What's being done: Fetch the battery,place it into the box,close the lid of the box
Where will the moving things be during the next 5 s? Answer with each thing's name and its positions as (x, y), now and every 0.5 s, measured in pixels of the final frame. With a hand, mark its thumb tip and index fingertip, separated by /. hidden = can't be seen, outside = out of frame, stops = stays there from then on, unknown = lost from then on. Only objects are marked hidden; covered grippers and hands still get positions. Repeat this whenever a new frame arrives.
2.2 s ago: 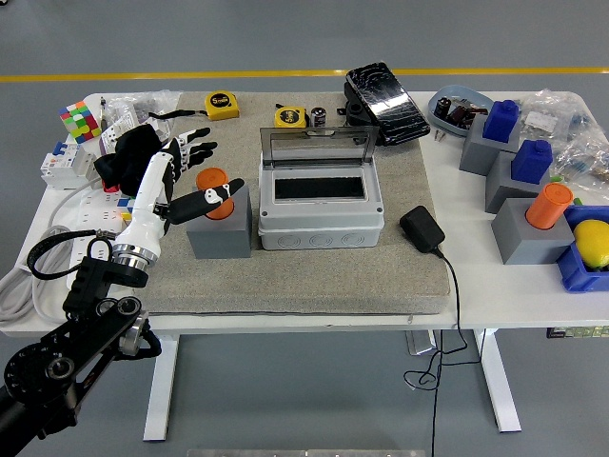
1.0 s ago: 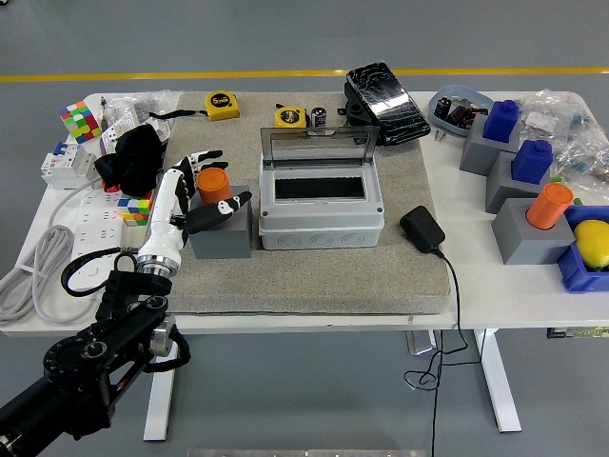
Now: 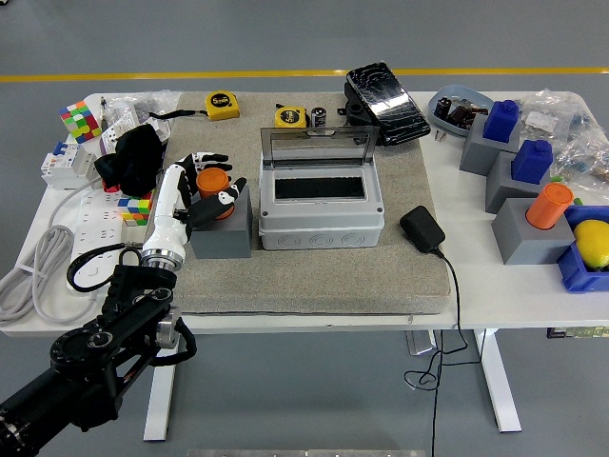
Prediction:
orange cylindrical battery: (215, 193) (214, 195) (212, 197) (219, 197) (222, 197) (220, 197) (218, 197) (216, 197) (216, 196) (232, 181) (252, 162)
black and white robot hand: (245, 180)/(228, 158) (243, 178)/(230, 170) (244, 175)/(234, 177) (255, 165)/(248, 172) (261, 158)/(254, 169) (260, 163)/(248, 158) (267, 179)/(245, 143) (260, 184)/(239, 158) (256, 178)/(236, 173) (275, 166)/(253, 165) (300, 154)/(276, 150)

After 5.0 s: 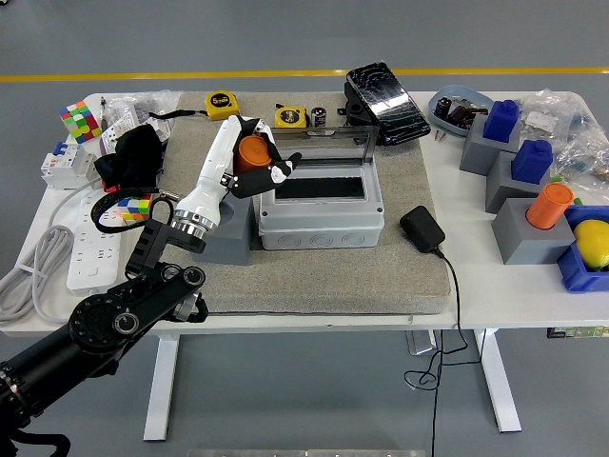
orange cylindrical battery: (252, 162) (314, 174) (316, 179) (314, 179) (321, 186) (327, 189) (327, 189) (329, 188) (335, 187) stops
gray box with transparent hinged lid: (321, 189) (321, 189) (321, 189) (321, 189) (321, 189) (321, 189) (321, 189) (322, 193) (328, 197) stops
black and white robot hand: (300, 154)/(276, 150) (341, 192)/(337, 157) (340, 196)/(339, 162) (339, 201)/(342, 161) (351, 195)/(357, 153) (376, 175)/(379, 119) (342, 173)/(337, 100) (343, 187)/(330, 117) (349, 218)/(336, 155) (348, 223)/(335, 162) (324, 189)/(304, 127)

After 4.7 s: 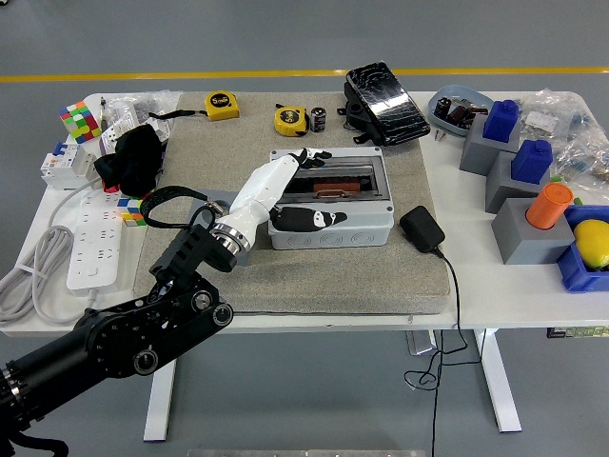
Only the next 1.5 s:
black and white robot hand: (346, 216)/(332, 155) (308, 177)/(284, 117) (266, 166)/(233, 115) (250, 162)/(215, 115)

